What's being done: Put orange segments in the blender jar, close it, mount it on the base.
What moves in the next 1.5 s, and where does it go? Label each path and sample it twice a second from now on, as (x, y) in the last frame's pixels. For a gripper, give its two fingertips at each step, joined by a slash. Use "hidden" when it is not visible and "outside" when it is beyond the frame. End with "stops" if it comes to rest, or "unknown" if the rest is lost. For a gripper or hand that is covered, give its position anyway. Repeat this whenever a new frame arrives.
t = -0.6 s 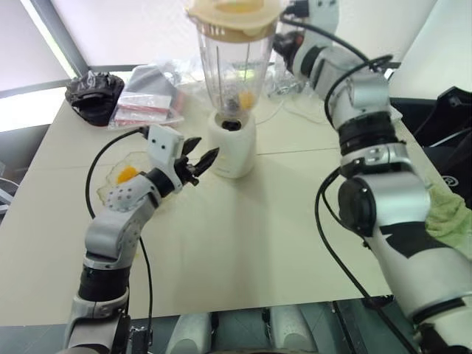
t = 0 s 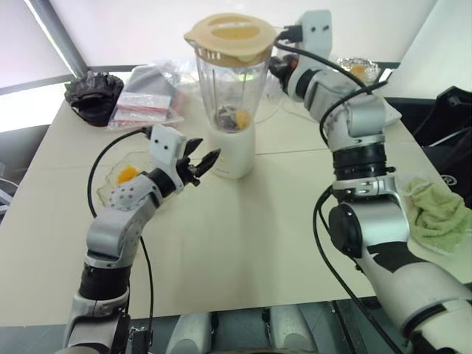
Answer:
clear blender jar with beige lid: (234, 67) (235, 70) (239, 72) (244, 72)
left gripper: (203, 138)/(221, 149) (204, 139)/(221, 150) (199, 140)/(217, 151) (192, 142)/(211, 152)
right gripper: (256, 61)/(259, 57) (249, 73)/(263, 60) (259, 110)/(280, 87) (284, 160)/(305, 131)

